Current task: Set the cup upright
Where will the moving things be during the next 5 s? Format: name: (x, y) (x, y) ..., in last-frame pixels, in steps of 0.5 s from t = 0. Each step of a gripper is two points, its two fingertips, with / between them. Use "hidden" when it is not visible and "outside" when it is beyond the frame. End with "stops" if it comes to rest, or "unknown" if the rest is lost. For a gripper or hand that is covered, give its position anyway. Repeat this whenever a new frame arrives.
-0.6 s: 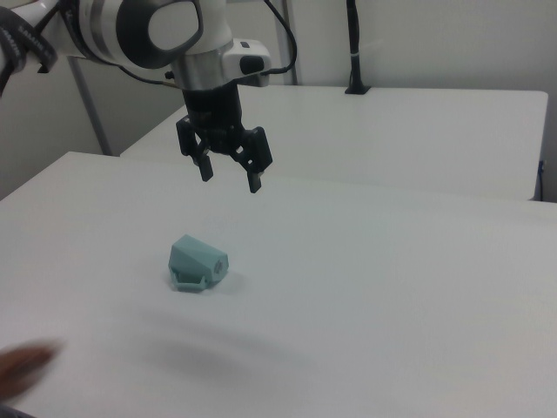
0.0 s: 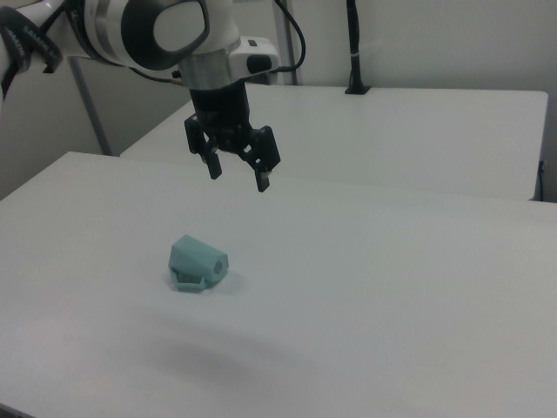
gripper: (264, 186)/(220, 174) (264, 186)/(220, 175) (241, 185)/(201, 173) (205, 170)/(175, 167) (163, 176)/(147, 186) (156, 195)/(148, 215) (162, 213)/(155, 235) (178, 228)/(171, 250) (194, 232)/(186, 253) (202, 242)/(200, 250) (205, 244)/(203, 250)

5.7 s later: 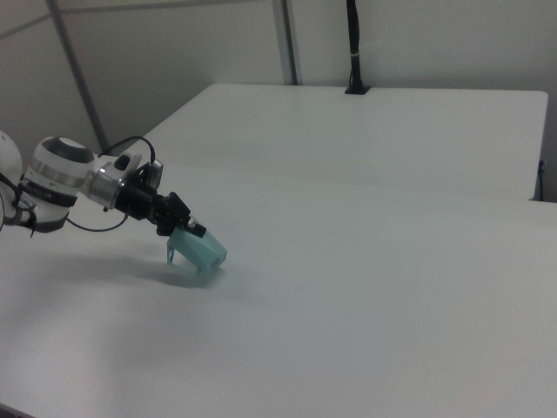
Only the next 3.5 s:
teal mug: (197, 248) (189, 222) (196, 217) (219, 238) (228, 262) (228, 273) stops
gripper: (202, 233)/(202, 235) (206, 206)/(204, 207) (210, 204)/(208, 203) (248, 243)/(245, 241) (249, 267)/(246, 265) (251, 280)/(248, 278) (250, 278)/(246, 275) (256, 278)/(240, 265)

